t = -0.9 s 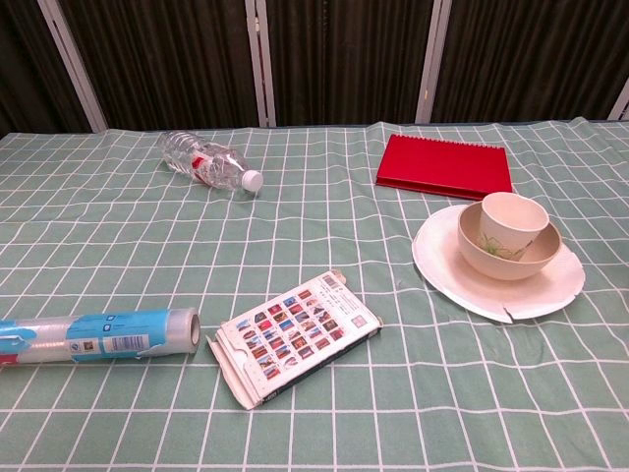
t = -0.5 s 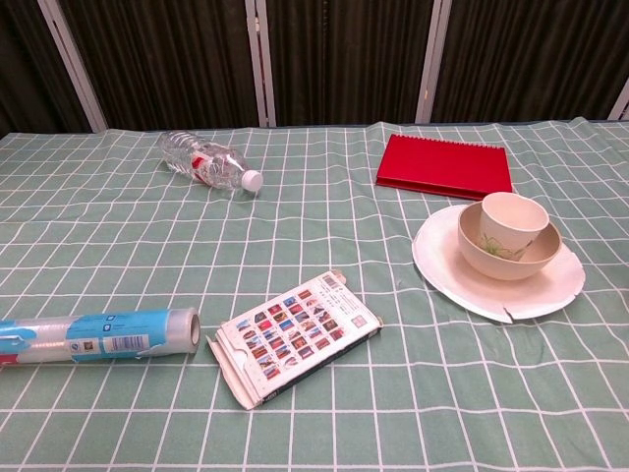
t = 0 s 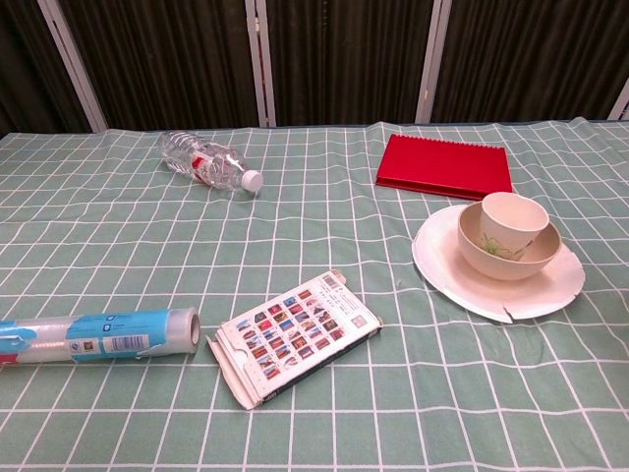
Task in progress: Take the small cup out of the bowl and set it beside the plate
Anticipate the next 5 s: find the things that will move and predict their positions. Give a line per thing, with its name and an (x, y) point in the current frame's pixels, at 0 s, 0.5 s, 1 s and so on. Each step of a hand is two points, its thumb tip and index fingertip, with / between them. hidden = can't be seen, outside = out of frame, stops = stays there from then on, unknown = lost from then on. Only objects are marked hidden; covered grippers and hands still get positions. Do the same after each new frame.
white paper cup with green flower print: (510, 229) (510, 229) (510, 229) (511, 223) (521, 175) (590, 125) (602, 142) (597, 173) (594, 193) stops
black and silver robot hand: outside outside (551, 238)/(545, 213) (537, 237)/(536, 224) (549, 187)/(550, 177) outside (627, 153)/(626, 142) (619, 177)/(619, 168) (616, 199)/(618, 184) (616, 193)/(586, 137) outside

